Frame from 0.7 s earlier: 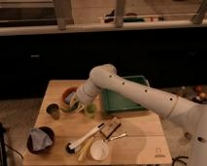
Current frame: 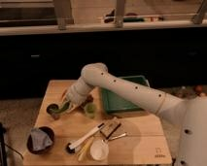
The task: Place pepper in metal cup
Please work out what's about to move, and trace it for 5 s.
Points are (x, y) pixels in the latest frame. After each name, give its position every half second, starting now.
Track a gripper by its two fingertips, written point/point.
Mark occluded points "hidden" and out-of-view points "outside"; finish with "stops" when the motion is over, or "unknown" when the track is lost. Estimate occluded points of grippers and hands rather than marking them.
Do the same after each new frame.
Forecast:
green chili pepper: (61, 109) (55, 109) (50, 110) (45, 111) (41, 111) (41, 112) (41, 111) (40, 108) (40, 107) (42, 108) (46, 109)
robot's right gripper: (64, 110)/(63, 109) (55, 112)/(53, 111) (49, 112)/(48, 111) (46, 113)/(45, 112) (43, 113)/(41, 112) (42, 114)/(41, 113) (43, 113)/(42, 112) (43, 111)/(42, 110) (44, 111)/(43, 110) (48, 116)/(39, 104) (52, 118)/(39, 100)

